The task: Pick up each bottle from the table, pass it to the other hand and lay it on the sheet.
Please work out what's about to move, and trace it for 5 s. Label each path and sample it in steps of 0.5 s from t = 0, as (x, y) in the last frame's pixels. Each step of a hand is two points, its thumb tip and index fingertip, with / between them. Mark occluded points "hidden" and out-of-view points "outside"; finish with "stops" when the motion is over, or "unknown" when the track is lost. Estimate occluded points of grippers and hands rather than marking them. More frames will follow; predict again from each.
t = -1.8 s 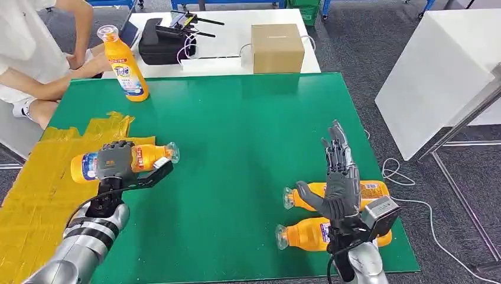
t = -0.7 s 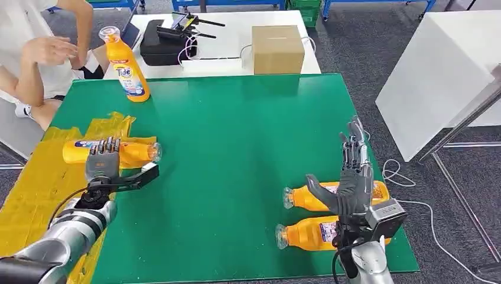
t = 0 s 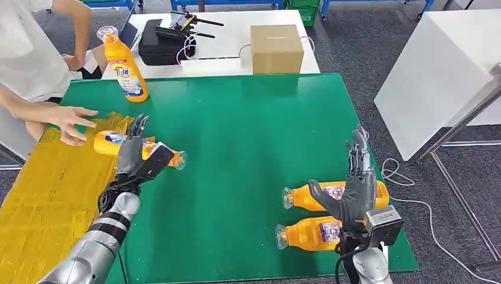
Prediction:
orange detergent bottle: (137, 149) (122, 143) (108, 138) (109, 112) (109, 81) (102, 77) stops
orange detergent bottle: (338, 196) (338, 196) (338, 196) (338, 196) (338, 196) (337, 192) (331, 186) (323, 181) (321, 170) (324, 155) (330, 144)
left robot hand: (156, 151)/(147, 116) (154, 145)/(125, 107) (152, 141)/(106, 100) (153, 144)/(110, 102) (156, 146)/(117, 103) (145, 144)/(119, 99) (154, 142)/(121, 97) (167, 142)/(123, 96) (170, 141)/(125, 96) (172, 140)/(128, 97) (186, 148)/(151, 100)
right robot hand: (310, 182)/(359, 126) (313, 195)/(341, 137) (324, 206)/(332, 146) (342, 207)/(347, 150) (347, 206)/(356, 156) (346, 205)/(359, 158) (336, 199)/(346, 155) (326, 194)/(330, 151) (323, 185)/(328, 147) (325, 173)/(333, 140) (324, 162)/(344, 134)
human hand on the left: (98, 112)/(96, 125) (94, 113)/(89, 134) (92, 115)/(85, 141) (96, 102)/(98, 128) (99, 88)/(113, 109) (100, 92)/(113, 107) (93, 72)/(106, 81) (91, 61)/(104, 64) stops

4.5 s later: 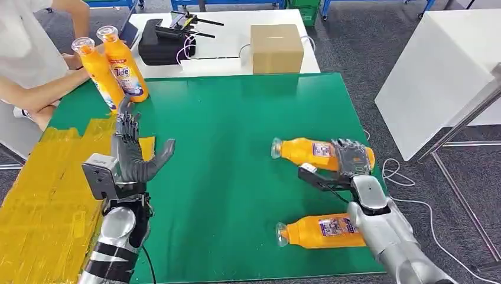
orange detergent bottle: (324, 155) (330, 144) (335, 134) (341, 123) (335, 115) (295, 120) (254, 131) (213, 145) (194, 147) (189, 151) (184, 150)
left robot hand: (172, 140)/(128, 97) (186, 148)/(151, 100) (200, 156)/(173, 103) (214, 165)/(195, 105) (218, 163)/(201, 104) (223, 167)/(208, 105) (226, 168)/(213, 104) (227, 168)/(216, 103) (216, 166)/(209, 101) (210, 169)/(196, 118) (201, 162)/(187, 127)
right robot hand: (325, 173)/(333, 140) (324, 162)/(344, 134) (324, 152)/(354, 128) (323, 142)/(365, 122) (307, 133)/(356, 127) (278, 141)/(317, 125) (253, 153)/(276, 127) (229, 168)/(233, 133) (213, 170)/(216, 134) (209, 175)/(213, 138) (213, 182)/(216, 137)

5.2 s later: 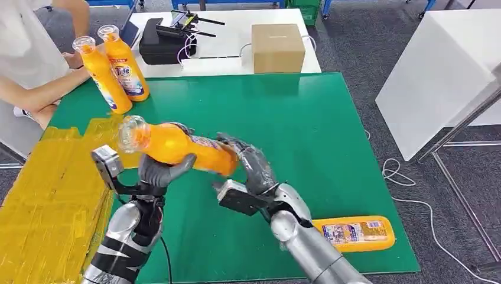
orange detergent bottle: (180, 147) (146, 138) (120, 138) (107, 149) (107, 155) (114, 143) (117, 135) (116, 136) stops
left robot hand: (194, 156)/(184, 126) (167, 147)/(139, 115) (146, 145)/(116, 115) (134, 154)/(126, 132) (128, 158)/(123, 138) (131, 156)/(123, 131) (132, 147)/(116, 112) (127, 140)/(95, 97) (124, 146)/(82, 100) (137, 150)/(96, 103) (143, 150)/(104, 103)
right robot hand: (214, 186)/(218, 135) (262, 181)/(266, 123) (292, 180)/(305, 115) (293, 184)/(329, 111) (291, 184)/(333, 113) (286, 183)/(329, 116) (285, 183)/(328, 119) (282, 202)/(315, 138) (283, 246)/(293, 176) (307, 260)/(310, 192) (331, 259)/(331, 196)
human hand on the left: (92, 63)/(106, 64) (92, 63)/(106, 64) (92, 63)/(106, 64) (92, 63)/(106, 64) (92, 63)/(106, 64) (92, 63)/(106, 64) (92, 63)/(106, 64) (92, 63)/(106, 64) (87, 61)/(101, 64) (69, 62)/(82, 69) (87, 95)/(90, 108)

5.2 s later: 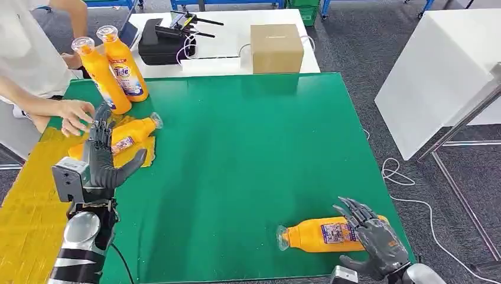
orange detergent bottle: (115, 139) (112, 139) (102, 132) (95, 134) (61, 126) (72, 83) (86, 59) (97, 61) stops
orange detergent bottle: (337, 235) (337, 235) (336, 234) (332, 224) (330, 220) (322, 172) (320, 136) (309, 127) (270, 131) (231, 135) (212, 145)
left robot hand: (145, 150)/(106, 103) (147, 151)/(109, 107) (149, 151)/(112, 108) (149, 151)/(112, 108) (149, 152)/(112, 110) (172, 162)/(147, 115) (194, 169)/(181, 117) (210, 168)/(202, 115) (215, 166)/(204, 116) (219, 164)/(205, 117) (223, 164)/(214, 111)
right robot hand: (341, 258)/(339, 198) (341, 262)/(338, 201) (341, 255)/(341, 197) (344, 243)/(342, 204) (344, 239)/(341, 202) (325, 197)/(337, 164) (308, 164)/(336, 140) (288, 155)/(322, 138) (259, 161)/(286, 138) (230, 168)/(250, 139) (214, 180)/(233, 147)
human hand on the left: (94, 108)/(94, 123) (99, 119)/(92, 143) (92, 126)/(91, 144) (86, 123)/(77, 151) (69, 111)/(77, 141) (72, 84)/(87, 100) (78, 70)/(94, 77) (86, 71)/(97, 77) (88, 67)/(100, 71) (90, 63)/(103, 65) (91, 63)/(104, 64)

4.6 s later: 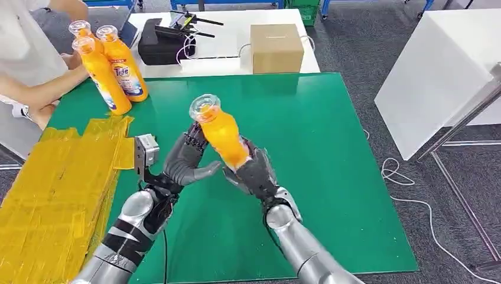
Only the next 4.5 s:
orange detergent bottle: (223, 136) (210, 147) (205, 145) (200, 144) (195, 143) (148, 145) (121, 157) (106, 159) (105, 157) (114, 164)
left robot hand: (220, 163)/(205, 118) (224, 164)/(216, 109) (221, 161)/(206, 113) (218, 157)/(196, 118) (214, 154)/(186, 122) (178, 153)/(171, 127) (157, 163)/(154, 143) (136, 164)/(132, 143) (130, 163)/(124, 141) (160, 165)/(150, 126)
right robot hand: (225, 169)/(243, 139) (211, 182)/(231, 149) (217, 183)/(239, 145) (223, 183)/(248, 141) (229, 184)/(256, 137) (247, 184)/(276, 132) (255, 184)/(288, 129) (262, 185)/(293, 130) (263, 185)/(295, 130) (267, 189)/(304, 135)

